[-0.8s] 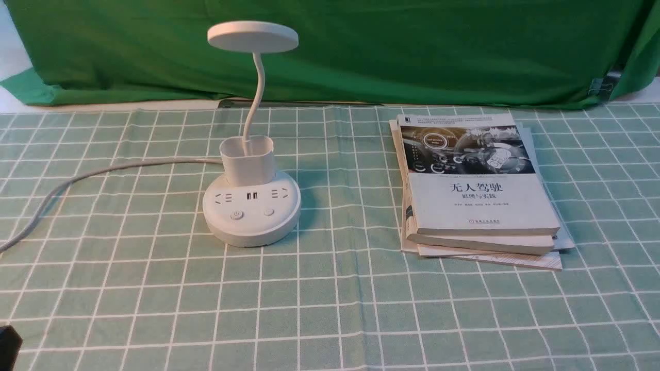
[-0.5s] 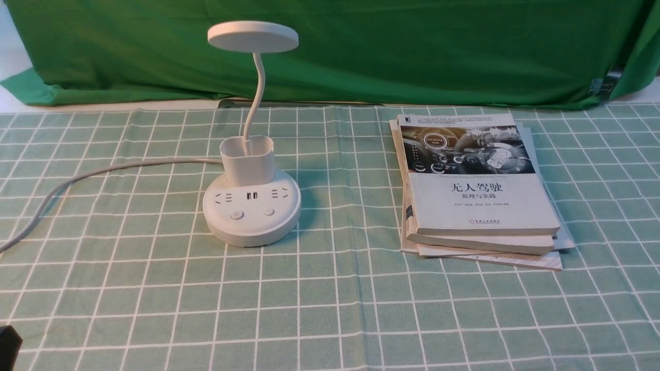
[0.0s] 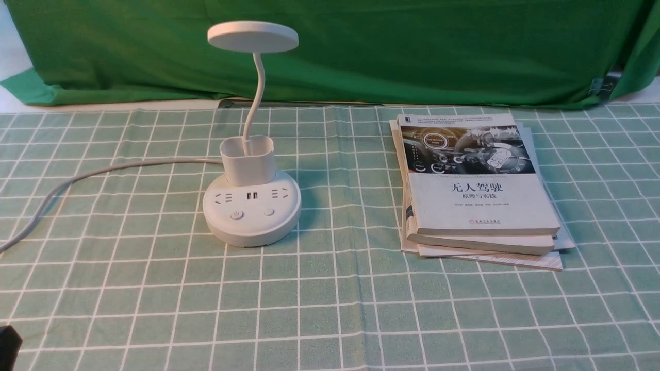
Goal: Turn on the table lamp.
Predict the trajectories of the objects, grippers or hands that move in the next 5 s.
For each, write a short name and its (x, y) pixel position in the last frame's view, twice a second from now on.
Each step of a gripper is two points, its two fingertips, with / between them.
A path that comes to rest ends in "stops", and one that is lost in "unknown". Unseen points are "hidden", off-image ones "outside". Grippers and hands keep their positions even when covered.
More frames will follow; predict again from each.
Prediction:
robot's left gripper: (19, 328)/(19, 328) (19, 328)/(19, 328) outside outside outside (232, 253)/(232, 253) (281, 201)/(281, 201) (288, 212)/(288, 212) (288, 208)/(289, 208) (294, 209)/(294, 209) (297, 211)/(298, 211)

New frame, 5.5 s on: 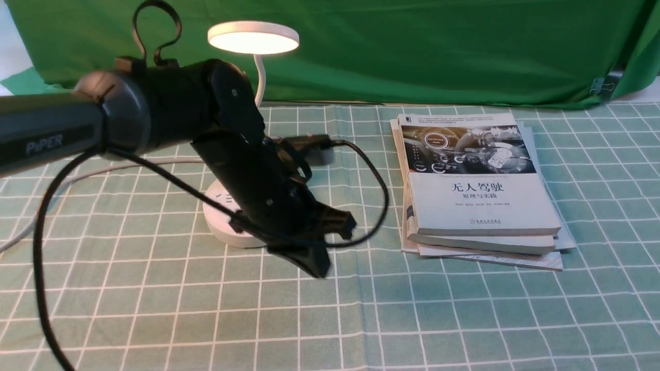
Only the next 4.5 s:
robot's left gripper: (334, 281)/(334, 281) (395, 244)/(395, 244) (197, 54)/(197, 54) (66, 98)/(67, 98) outside (23, 327)/(26, 328) stops

